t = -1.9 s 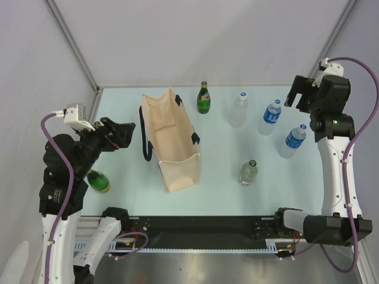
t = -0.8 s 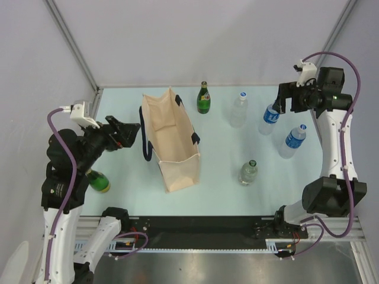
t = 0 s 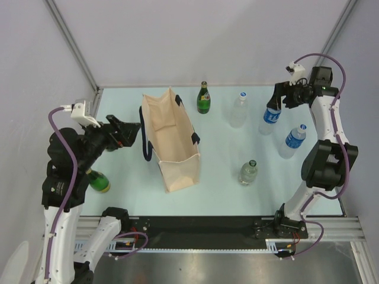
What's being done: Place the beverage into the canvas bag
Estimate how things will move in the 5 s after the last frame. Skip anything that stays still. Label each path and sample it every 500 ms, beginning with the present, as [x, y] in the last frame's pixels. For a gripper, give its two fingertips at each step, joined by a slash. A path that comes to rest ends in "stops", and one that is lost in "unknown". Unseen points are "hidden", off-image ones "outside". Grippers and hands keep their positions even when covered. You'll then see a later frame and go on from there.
blue-label water bottle: [270, 117] [270, 117] [270, 117] [270, 117] [263, 117] [254, 116] [237, 116] [232, 107] [233, 105] stops
robot's left gripper: [120, 124]/[139, 123] [120, 123]/[140, 121] [120, 121]/[140, 120] [120, 121]/[140, 119] [126, 118]/[145, 119] [148, 113]/[164, 118] [178, 113]/[193, 128] [206, 115]/[217, 134] [219, 119]/[226, 131] [225, 123]/[230, 131] [232, 121]/[239, 129]
robot's right gripper: [268, 105]/[283, 101] [270, 110]/[284, 103] [267, 118]/[277, 109] [266, 119]/[273, 110] [264, 119]/[270, 110] [252, 118]/[256, 107] [237, 119]/[241, 107] [229, 110]/[232, 99] [228, 109]/[232, 99] [228, 106]/[232, 98] [229, 103]/[233, 94]

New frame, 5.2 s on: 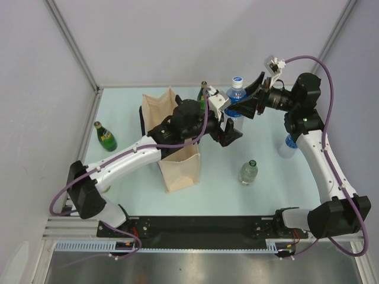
blue-label water bottle: [236, 106] [236, 114] [233, 125] [233, 128] [233, 128] [232, 128] [226, 125] [207, 114] [170, 98] [162, 111] [171, 111]
robot's left gripper: [230, 120]/[242, 134] [210, 101]/[226, 116] [211, 99]/[227, 104] [221, 107]/[237, 111] [226, 109]/[237, 111] [227, 108]/[234, 110] [222, 106]/[229, 109] [205, 92]/[212, 95] [159, 69]/[167, 70] [156, 94]/[163, 95] [168, 91]/[175, 93]
robot's right gripper: [228, 106]/[232, 96] [231, 113]/[234, 102] [226, 126]/[230, 113] [224, 130]/[228, 117] [223, 129]/[228, 117] [223, 129]/[227, 117] [221, 129]/[227, 113] [225, 129]/[232, 111] [233, 128]/[241, 111] [235, 129]/[243, 113] [237, 129]/[245, 114]

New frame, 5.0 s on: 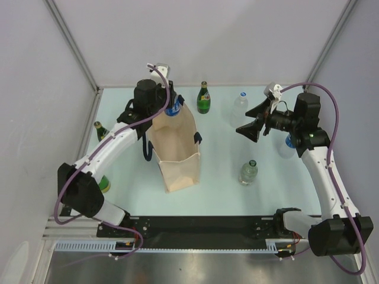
blue-label water bottle: [172, 111] [172, 118] [172, 120] stops
clear unlabelled plastic bottle: [239, 110] [239, 110] [239, 110] [239, 110] [239, 110] [239, 110] [239, 110] [239, 110] [238, 110] [229, 107] [201, 93]
robot's left gripper: [168, 91]/[175, 93] [171, 100]/[177, 101] [169, 103]/[176, 104] [162, 95]/[177, 97] [148, 91]/[169, 93] [133, 114]/[154, 113] [126, 126]/[146, 123] [127, 127]/[147, 124] [127, 128]/[147, 124] [126, 129]/[147, 125] [122, 131]/[143, 127]
robot's right gripper: [237, 129]/[245, 114] [236, 128]/[245, 114] [236, 128]/[245, 114] [236, 125]/[245, 111] [236, 107]/[248, 98] [240, 91]/[256, 89] [236, 97]/[249, 95] [236, 98]/[245, 96] [238, 98]/[244, 96] [228, 93]/[234, 90] [201, 68]/[207, 62]

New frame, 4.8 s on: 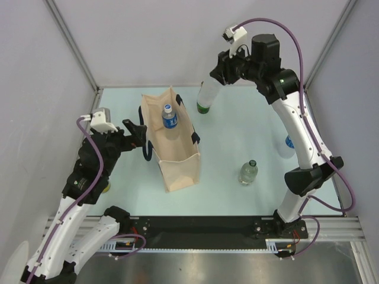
clear unlabelled plastic bottle: [210, 89] [186, 99] [181, 127] [176, 140] [175, 132] stops
robot's left gripper: [124, 130]/[144, 126] [116, 134]/[137, 129] [115, 137]/[136, 133] [114, 139]/[135, 134] [114, 139]/[135, 134] [115, 139]/[136, 134] [120, 136]/[141, 131] [112, 126]/[132, 116] [95, 130]/[112, 117] [94, 131]/[106, 123] [95, 127]/[103, 123]
robot's right gripper: [211, 73]/[216, 69] [176, 78]/[181, 71] [169, 112]/[172, 105] [169, 129]/[171, 123] [168, 121]/[170, 115] [169, 123]/[173, 112] [174, 113]/[178, 99] [207, 112]/[213, 98] [230, 122]/[238, 110] [231, 124]/[239, 113] [231, 124]/[239, 113]

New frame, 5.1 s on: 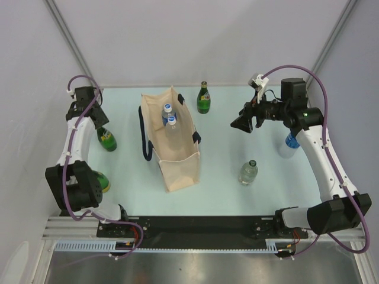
green glass bottle: [106, 137] [107, 137] [113, 136] [119, 134] [122, 117] [137, 103] [151, 107] [156, 121] [158, 130] [160, 133] [160, 133]
robot's left gripper: [95, 127]/[103, 123] [96, 127]/[102, 124] [101, 125]/[107, 123] [106, 122]/[112, 120] [104, 103]/[110, 101] [119, 75]/[126, 74] [146, 83]/[153, 83] [149, 102]/[155, 102] [155, 113]/[160, 114] [155, 120]/[161, 120] [137, 96]/[158, 97]
robot's right gripper: [231, 124]/[239, 113] [231, 124]/[239, 114] [231, 124]/[239, 114] [230, 125]/[237, 114] [228, 126]/[235, 116] [228, 127]/[235, 116] [228, 130]/[235, 119] [229, 131]/[236, 121] [230, 133]/[236, 123] [231, 137]/[237, 126] [234, 143]/[238, 129]

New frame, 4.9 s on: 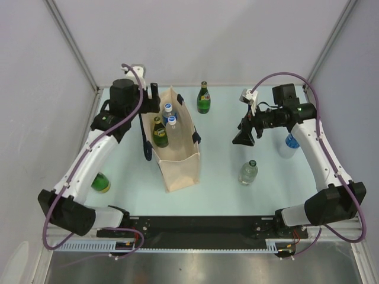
clear glass bottle with green cap: [248, 173] [248, 173] [248, 173] [248, 173] [248, 173] [249, 174] [242, 155] [221, 115] [194, 117] [186, 139] [183, 148]
robot's left gripper: [140, 98]/[159, 99] [124, 108]/[147, 107] [122, 124]/[144, 122] [119, 130]/[141, 129] [120, 131]/[142, 129] [121, 131]/[143, 129] [121, 130]/[143, 128] [120, 131]/[142, 128] [117, 132]/[138, 129] [116, 135]/[137, 131] [117, 137]/[138, 133]
robot's right gripper: [233, 141]/[238, 128] [244, 159]/[248, 143] [249, 177]/[248, 156] [250, 174]/[249, 157] [249, 173]/[249, 161] [249, 167]/[249, 161] [242, 149]/[243, 144] [223, 103]/[226, 97] [191, 101]/[193, 95] [179, 133]/[180, 127] [178, 140]/[180, 135]

